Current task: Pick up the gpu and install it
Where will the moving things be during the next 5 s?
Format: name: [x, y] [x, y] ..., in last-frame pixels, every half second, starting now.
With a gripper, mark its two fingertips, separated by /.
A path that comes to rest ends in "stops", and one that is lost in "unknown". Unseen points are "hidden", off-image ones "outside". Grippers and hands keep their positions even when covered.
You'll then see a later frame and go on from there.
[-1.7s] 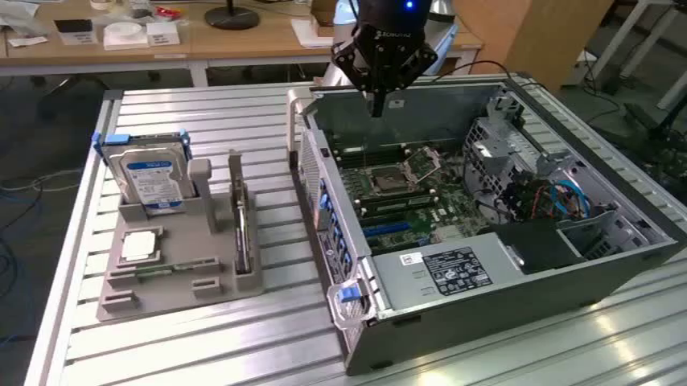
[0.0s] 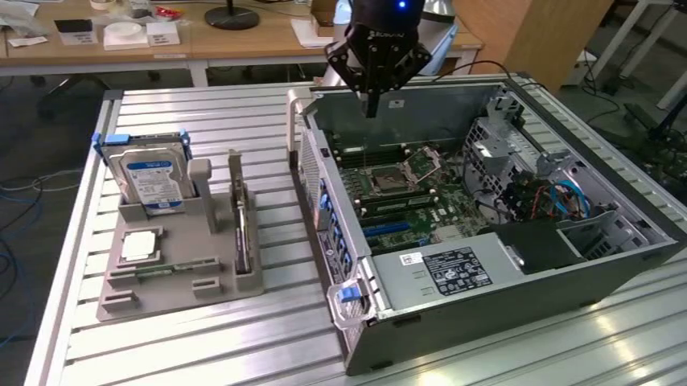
gripper: [367, 114]/[367, 114] [364, 115]/[363, 115] [360, 115]/[359, 115] [357, 115]/[356, 115] [353, 116]/[353, 116] [350, 116]/[350, 116] [347, 116]/[347, 116] [344, 117]/[344, 117] [340, 117]/[340, 117] [337, 117]/[336, 117] [333, 118]/[333, 118]

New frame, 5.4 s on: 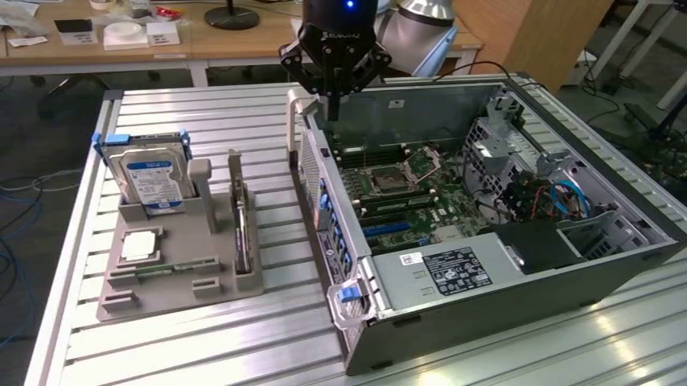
gripper: [330, 118]/[330, 118] [326, 118]/[326, 118] [323, 119]/[322, 119] [319, 119]/[319, 119] [316, 119]/[315, 119] [312, 120]/[312, 120] [308, 120]/[308, 120] [304, 120]/[304, 120] [300, 121]/[300, 121] [296, 121]/[296, 121] [292, 121]/[292, 121]

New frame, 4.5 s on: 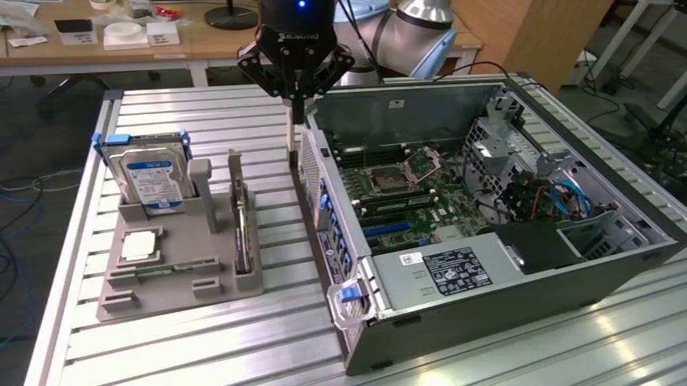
gripper: [296, 121]/[296, 121] [292, 121]/[292, 121] [289, 122]/[288, 122] [285, 122]/[285, 122] [281, 123]/[281, 123] [278, 123]/[277, 123] [273, 124]/[272, 124] [268, 124]/[268, 124] [263, 125]/[263, 125] [258, 125]/[258, 125] [254, 126]/[253, 126]

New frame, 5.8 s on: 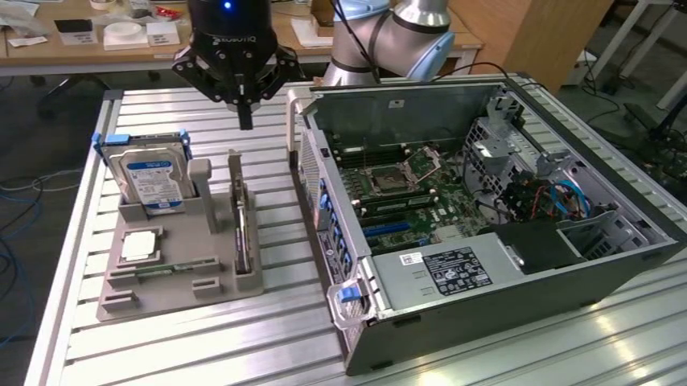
gripper: [246, 127]/[245, 127] [241, 127]/[241, 127] [236, 128]/[236, 128] [230, 128]/[230, 128] [224, 129]/[223, 129] [218, 130]/[217, 130] [215, 130]/[214, 130] [215, 130]/[214, 130] [217, 130]/[212, 130] [227, 129]/[201, 131] [235, 127]/[193, 130]

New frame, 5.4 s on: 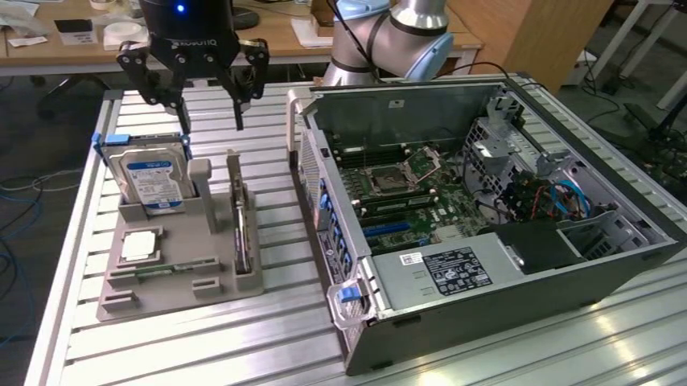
gripper: [237, 128]/[189, 131] [237, 135]/[189, 139] [238, 144]/[191, 148] [239, 151]/[192, 156] [240, 158]/[193, 163] [241, 164]/[195, 169] [243, 169]/[197, 174] [244, 174]/[199, 179] [245, 179]/[200, 184] [246, 184]/[202, 189] [247, 189]/[204, 194]

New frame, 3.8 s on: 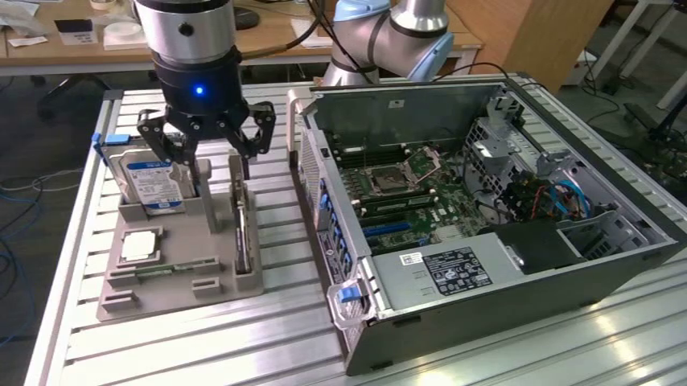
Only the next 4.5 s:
gripper: [244, 177]/[200, 182] [245, 182]/[201, 187] [246, 187]/[203, 192] [247, 192]/[204, 197] [247, 196]/[205, 201] [248, 200]/[206, 206] [249, 205]/[208, 210] [251, 208]/[210, 213] [252, 211]/[212, 216] [253, 214]/[213, 219]

